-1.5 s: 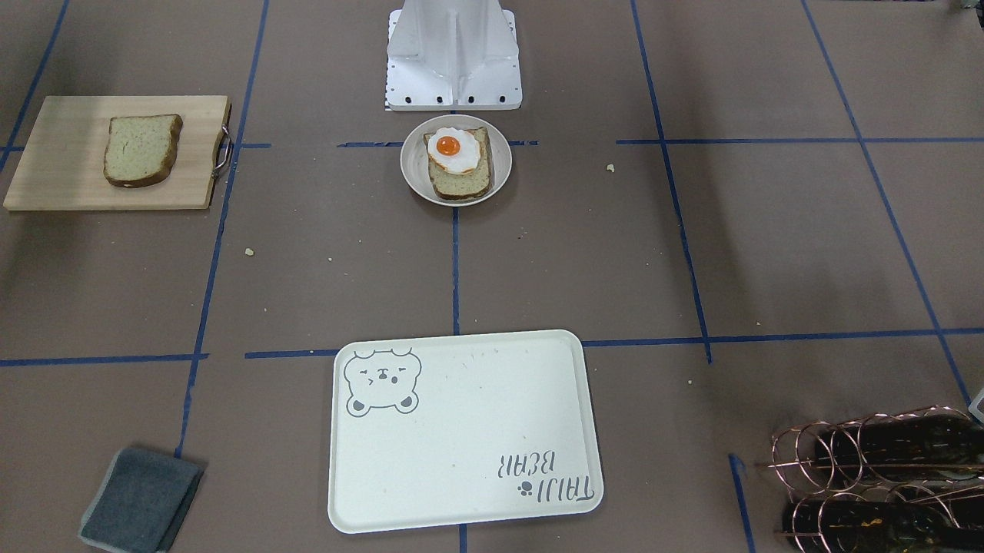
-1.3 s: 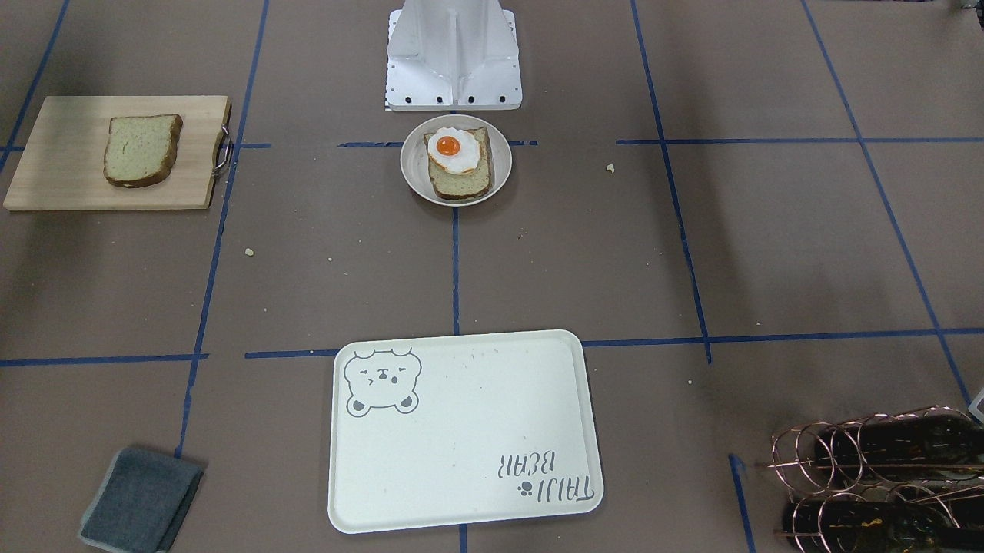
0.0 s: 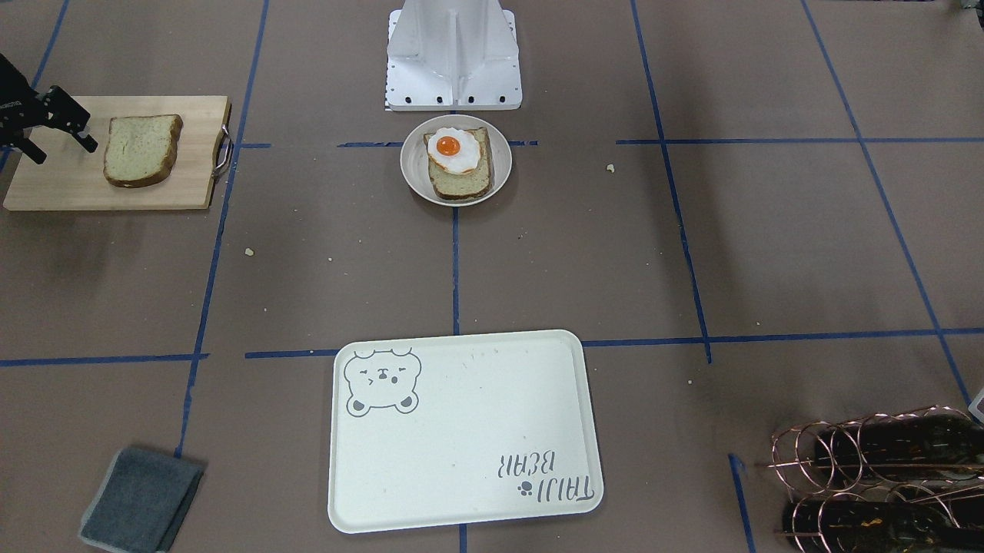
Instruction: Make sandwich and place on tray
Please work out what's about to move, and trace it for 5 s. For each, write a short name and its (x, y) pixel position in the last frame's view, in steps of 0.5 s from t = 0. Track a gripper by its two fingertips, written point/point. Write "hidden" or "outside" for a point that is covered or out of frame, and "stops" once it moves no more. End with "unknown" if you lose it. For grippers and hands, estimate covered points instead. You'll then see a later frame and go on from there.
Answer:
plain bread slice: (141, 149) (141, 149) (141, 149) (141, 149) (154, 145) (167, 141) (236, 140) (330, 141) (424, 141) (441, 146) (449, 152)
robot's right gripper: (92, 151)/(44, 162) (122, 157)/(79, 166) (127, 157)/(92, 164) (122, 160)/(97, 165) (116, 162)/(111, 163) (136, 150)/(132, 152) (195, 140)/(192, 142) (308, 161)/(306, 163) (401, 149)/(398, 151) (424, 152)/(421, 154) (430, 157)/(426, 158)

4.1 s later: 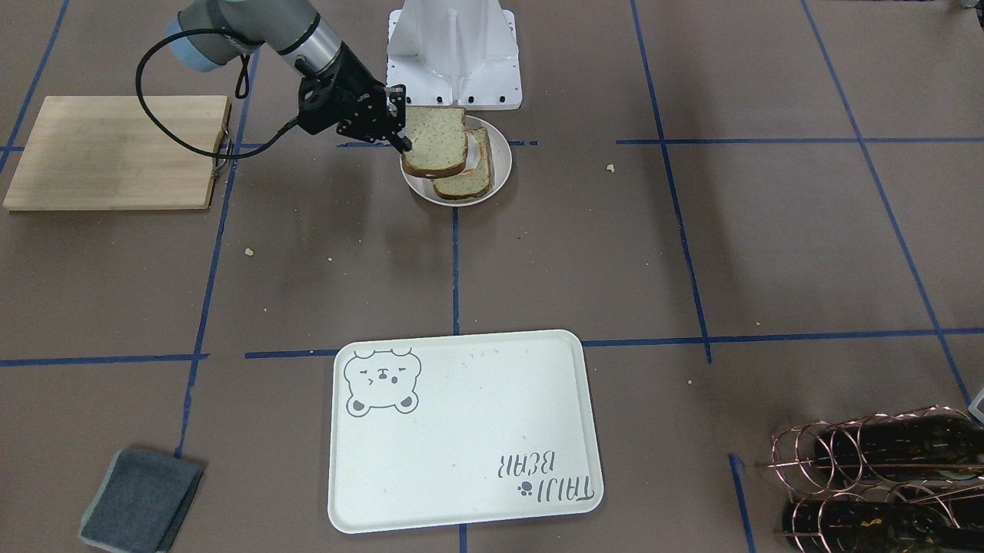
plain bread slice: (434, 141) (442, 147) (450, 152) (457, 157) stops
robot's left gripper: outside outside outside outside outside outside (922, 198)/(865, 161) (744, 190)/(696, 163) (630, 181)/(583, 166) (557, 173)/(527, 167) (534, 174)/(506, 168)
robot's right gripper: (407, 148)/(404, 150) (424, 153)/(421, 154) (431, 157)/(427, 159) (435, 164)/(406, 172) (383, 192)/(330, 200) (233, 229)/(171, 242) (9, 214)/outside outside outside stops

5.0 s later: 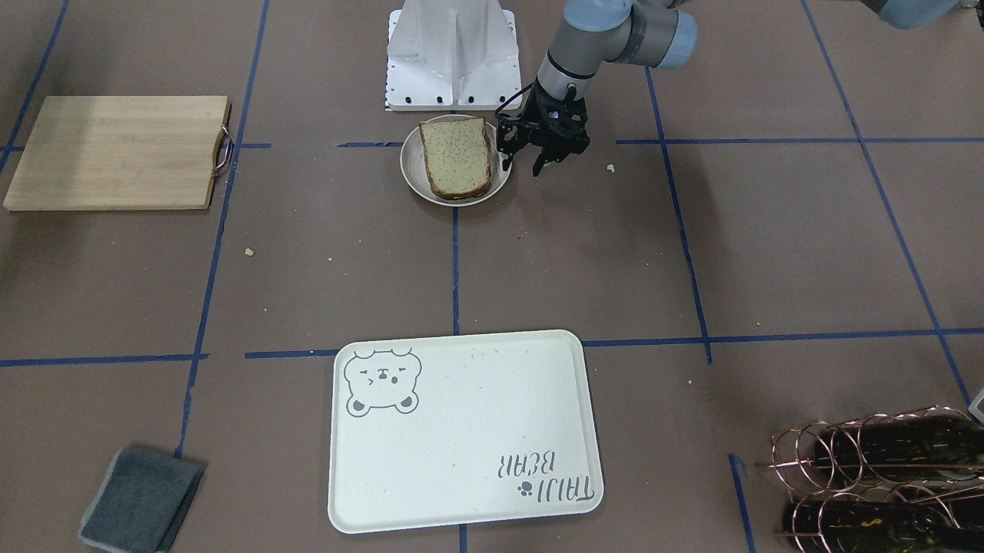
plain bread slice: (457, 157) (456, 155) (455, 153) (454, 190) (453, 269) (451, 348) (452, 399) (457, 410) (462, 421) stops
round white plate: (455, 160) (454, 159) (454, 157) (455, 194) (459, 270) (463, 347) (466, 396) (466, 408) (466, 420) stops
bread slice with fried egg: (458, 163) (458, 161) (457, 159) (458, 196) (461, 273) (464, 351) (465, 400) (464, 408) (463, 415) stops
robot's left gripper: (533, 173)/(506, 168) (525, 169)/(504, 165) (514, 163)/(506, 161) (505, 157)/(503, 157) (519, 216)/(517, 215) (537, 330)/(534, 330) (534, 399)/(531, 399) (546, 405)/(521, 402) (640, 357)/(576, 342) (791, 270)/(725, 253) (928, 216)/(870, 204)

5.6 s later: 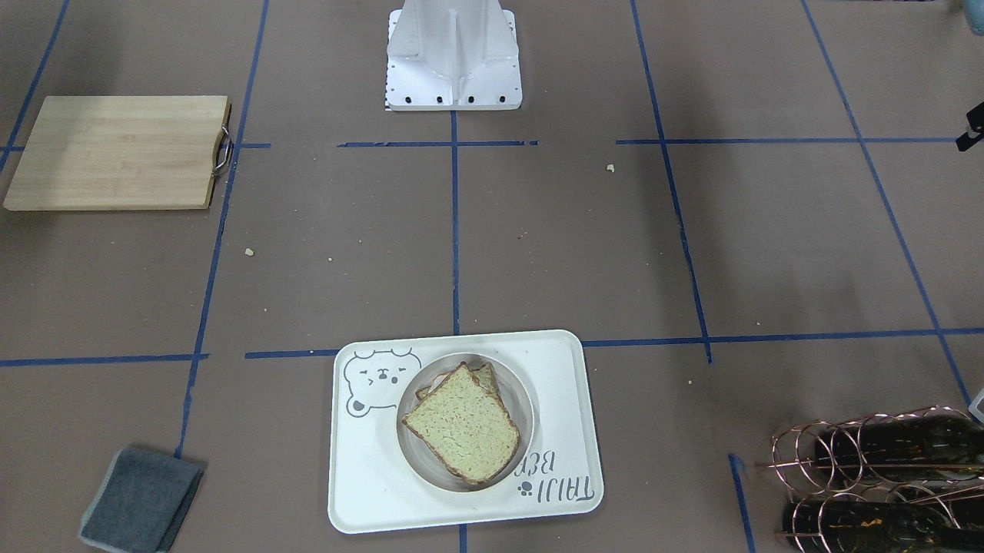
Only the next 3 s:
robot's left gripper: outside/(963, 146) outside outside stops

